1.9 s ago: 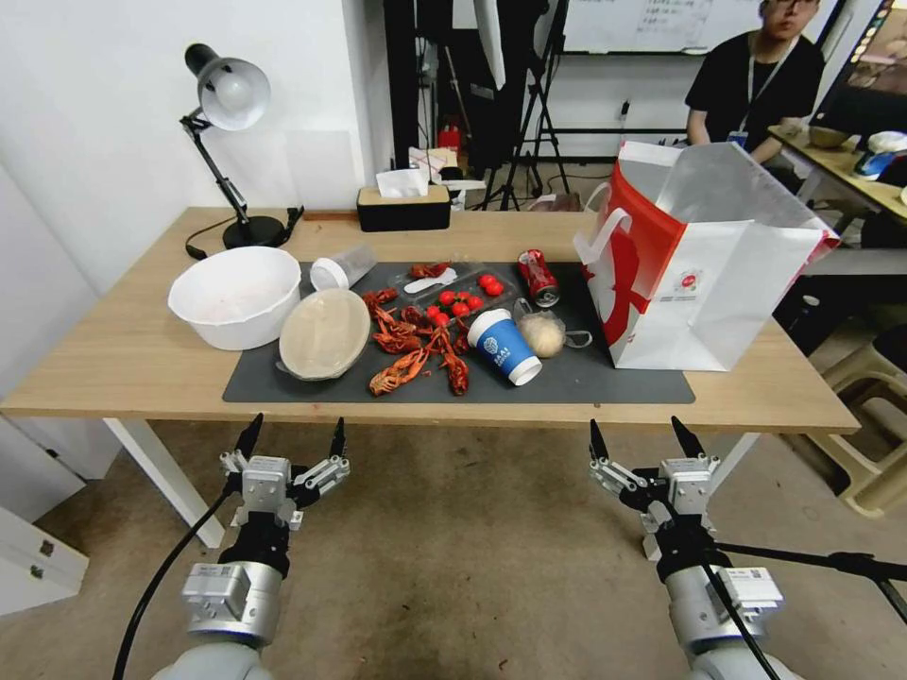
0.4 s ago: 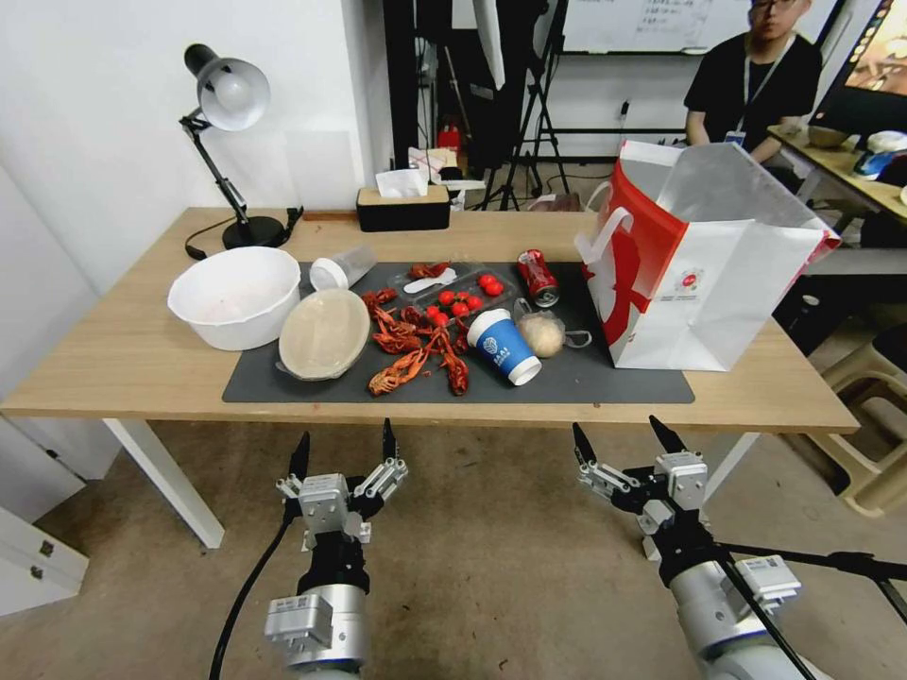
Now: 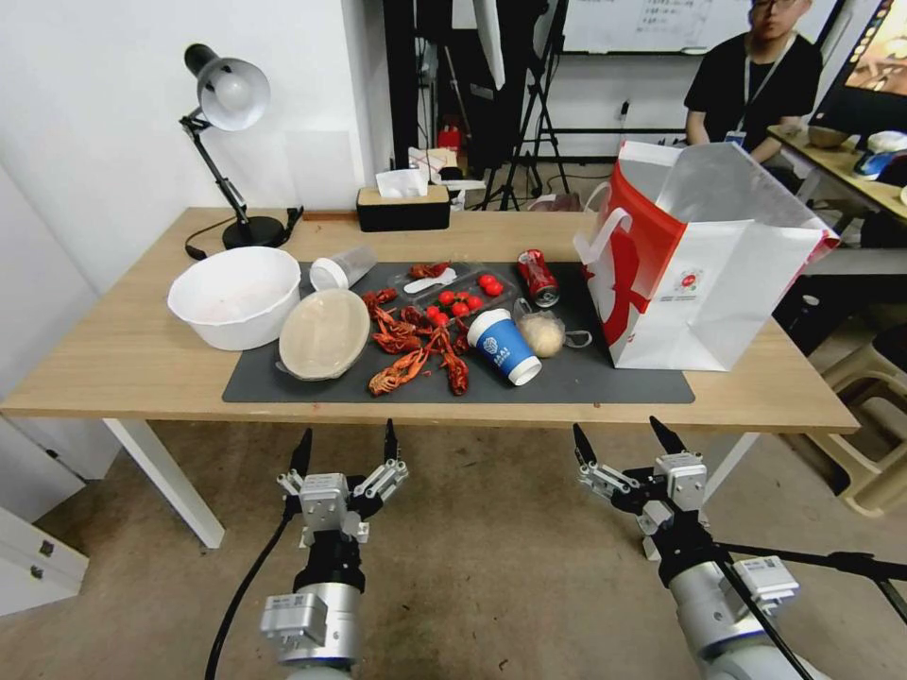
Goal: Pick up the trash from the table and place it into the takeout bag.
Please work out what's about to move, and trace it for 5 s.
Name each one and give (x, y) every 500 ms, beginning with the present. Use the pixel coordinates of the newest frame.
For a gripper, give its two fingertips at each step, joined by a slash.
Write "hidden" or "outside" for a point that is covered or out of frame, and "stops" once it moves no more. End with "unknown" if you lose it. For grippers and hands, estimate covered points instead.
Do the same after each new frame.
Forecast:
blue paper cup with white lid: (505, 347) (505, 347) (505, 347) (505, 347) (505, 347) (505, 347) (510, 324) (574, 240) (713, 125) (714, 171) hidden
robot's left gripper: (312, 430)/(389, 422) (316, 423)/(391, 425) (309, 421)/(384, 424) (322, 424)/(394, 430) (313, 421)/(386, 426) (306, 418)/(379, 422) (302, 417)/(376, 420) (300, 416)/(374, 419) stops
robot's right gripper: (649, 419)/(576, 427) (642, 407)/(571, 415) (610, 350)/(548, 363) (588, 344)/(534, 360) (550, 344)/(500, 360) (540, 347)/(493, 361) (525, 357)/(502, 363) (548, 304)/(524, 311) (754, 154)/(719, 151) (755, 192)/(705, 181) (766, 187)/(692, 172)

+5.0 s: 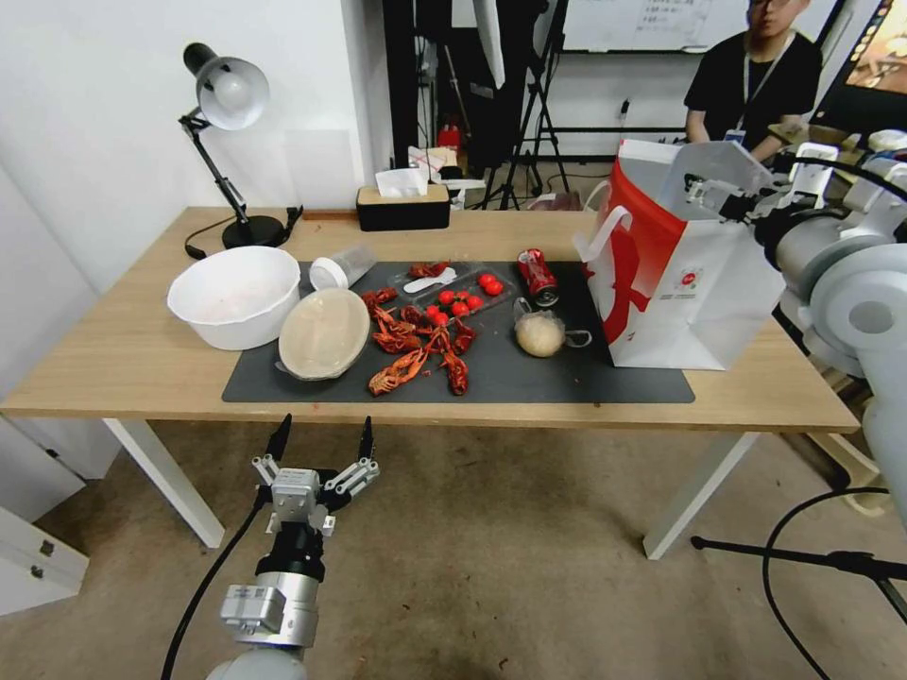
robot's right gripper: (766, 187)/(692, 172) (753, 179)/(672, 174) (697, 204)/(617, 213) (663, 314)/(592, 324) (657, 407)/(590, 410) (646, 415)/(580, 419) (604, 366)/(542, 373) (588, 338)/(529, 344) (564, 320)/(509, 324) stops

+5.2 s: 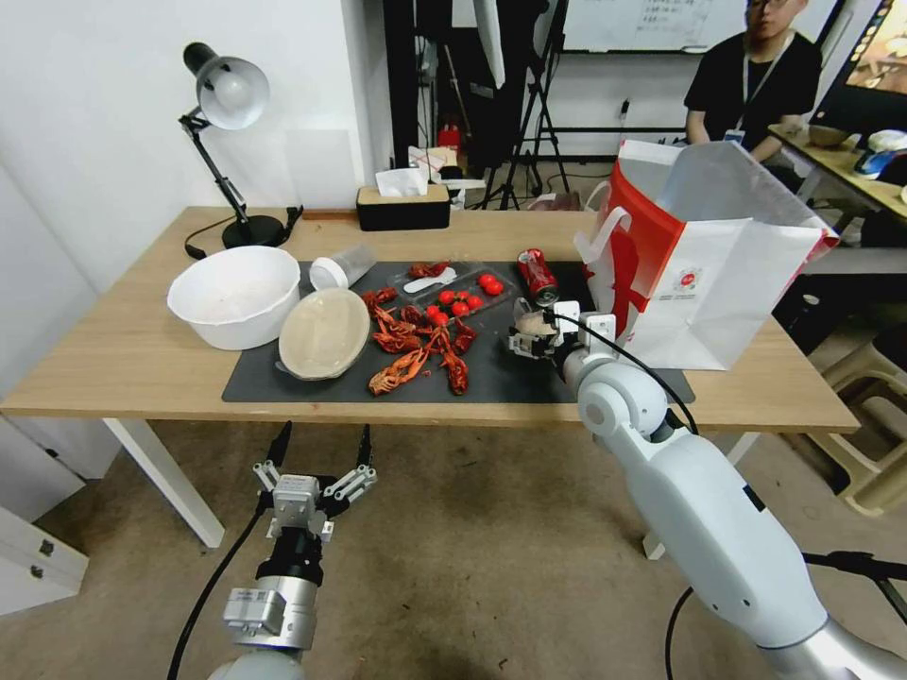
round bun in clear plastic bag: (540, 333) (540, 330) (541, 321) (563, 267) (635, 169) (700, 116) hidden hidden hidden hidden hidden
robot's right gripper: (564, 319)/(510, 324) (555, 329)/(520, 331) (543, 331)/(535, 332) (557, 276)/(551, 277) (624, 162)/(617, 163) (722, 123)/(715, 122) (729, 162)/(707, 157) (748, 182)/(688, 166) (750, 184)/(681, 166) (697, 160)/(625, 163) (637, 235)/(573, 254)

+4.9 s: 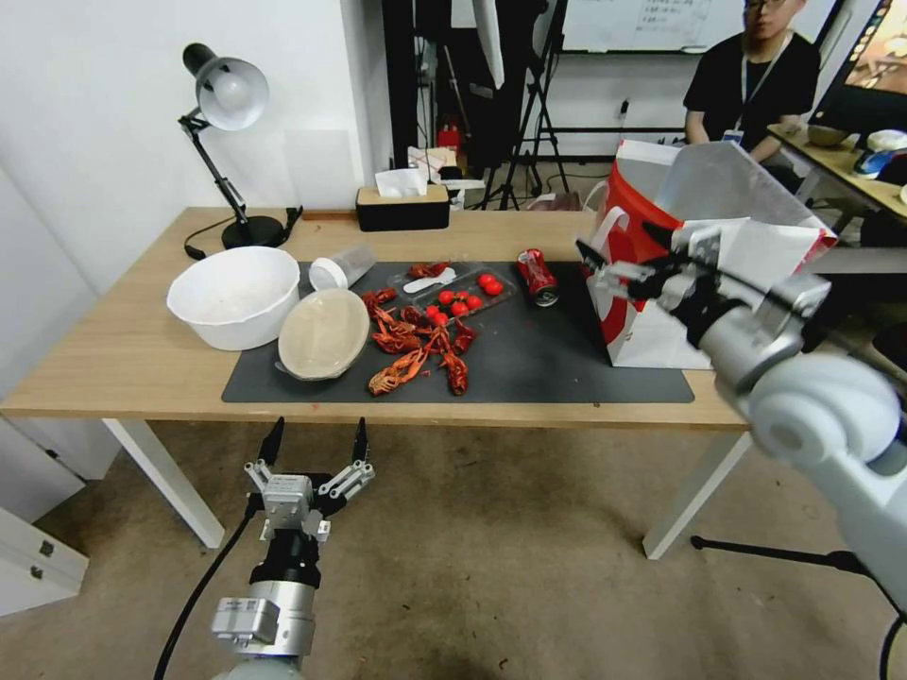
robot's left gripper: (286, 421)/(363, 421) (283, 423)/(361, 423) (283, 423)/(360, 422) (283, 422)/(360, 422) (284, 422)/(361, 421) (285, 424)/(361, 422) (283, 422)/(359, 421) (283, 421)/(359, 420) (269, 417)/(345, 415) stops
robot's right gripper: (644, 222)/(580, 241) (627, 276)/(563, 295) (630, 329)/(565, 339) (652, 368)/(582, 370) (651, 415)/(580, 416) (648, 418)/(577, 418) (623, 388)/(556, 392) (589, 331)/(527, 342) (554, 296)/(495, 304) (554, 277)/(496, 283) (559, 271)/(504, 278)

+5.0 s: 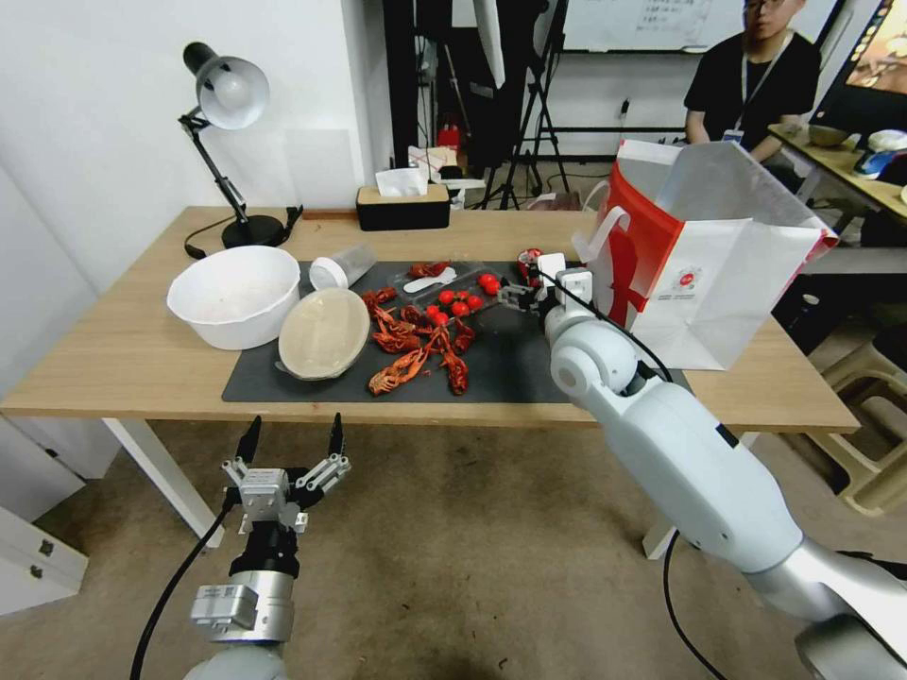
robot's right gripper: (559, 271)/(504, 278) (558, 267)/(505, 273) (559, 268)/(506, 274) (566, 270)/(515, 275) (568, 271)/(518, 276) (569, 276)/(519, 279) (573, 278)/(523, 281) (570, 282)/(521, 285) (561, 285)/(529, 286) stops

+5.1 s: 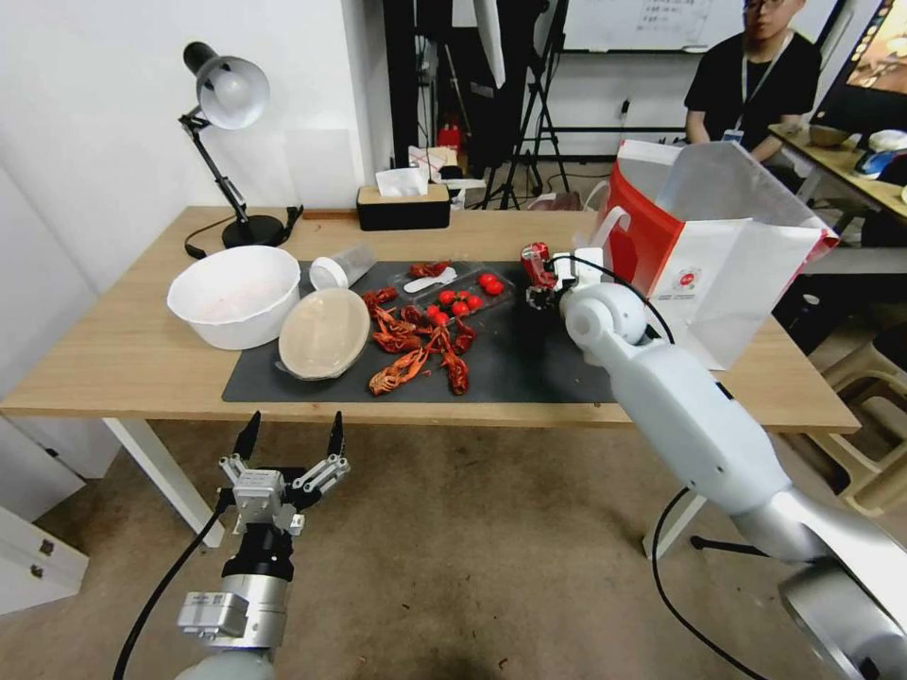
crushed red soda can: (541, 271) (554, 288) (581, 227) (651, 143) hidden hidden hidden hidden hidden hidden hidden
robot's right gripper: (558, 289)/(532, 290) (573, 307)/(544, 311) (593, 267)/(559, 276) (692, 145)/(651, 148) (716, 163)/(670, 159) (729, 166)/(652, 160) (690, 168)/(614, 168) (642, 210)/(572, 221) (644, 310)/(578, 313) (660, 359)/(593, 358) (661, 409)/(595, 407)

